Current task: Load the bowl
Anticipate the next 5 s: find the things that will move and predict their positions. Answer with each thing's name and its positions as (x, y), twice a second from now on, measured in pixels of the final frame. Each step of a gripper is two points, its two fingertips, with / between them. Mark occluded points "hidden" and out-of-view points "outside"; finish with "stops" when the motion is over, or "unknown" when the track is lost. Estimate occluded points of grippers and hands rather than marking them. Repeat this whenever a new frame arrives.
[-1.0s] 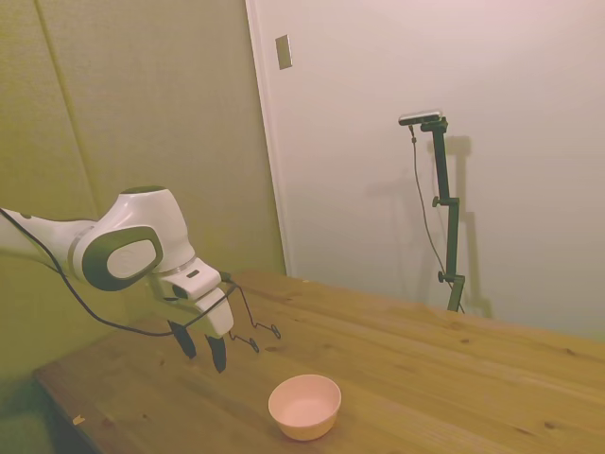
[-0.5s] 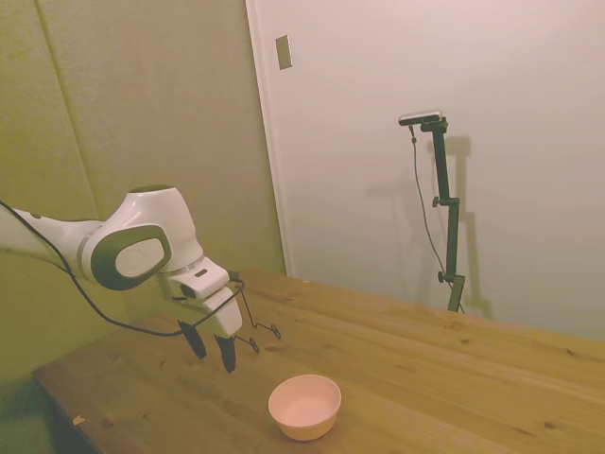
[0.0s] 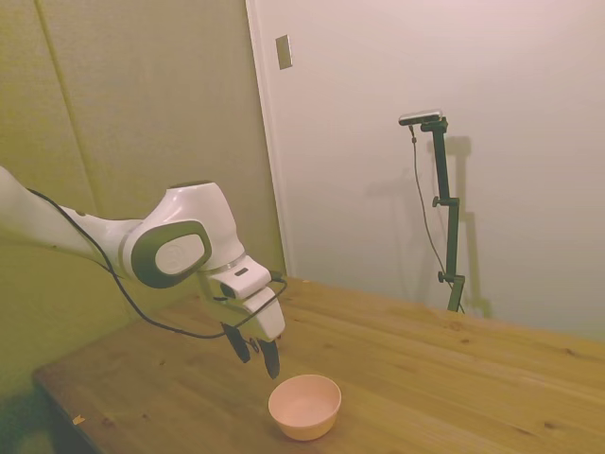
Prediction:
pink bowl: (304, 407) (304, 407) (304, 407) (304, 407) (305, 401) (306, 395) (287, 330) (264, 282) (257, 283) (252, 292) (248, 300)
robot gripper: (247, 362)/(274, 378) (272, 378)/(298, 396) (277, 383)/(296, 397) (282, 387)/(294, 397) (284, 384)/(291, 390) (285, 380)/(288, 382) (268, 316)/(271, 318) (245, 269)/(248, 271) (239, 267)/(242, 269) (236, 274)/(238, 275) (232, 280)/(235, 282)

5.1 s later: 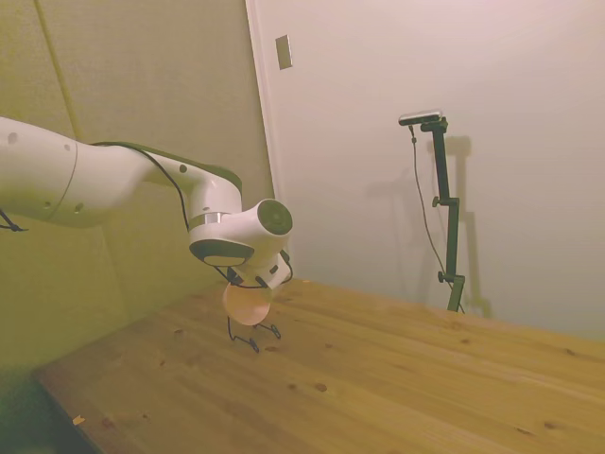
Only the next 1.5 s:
pink bowl: (247, 302) (249, 308) (251, 314) (250, 316)
robot gripper: (232, 282)/(234, 284) (234, 288)/(237, 290) (235, 293)/(238, 296) (232, 292)/(244, 299)

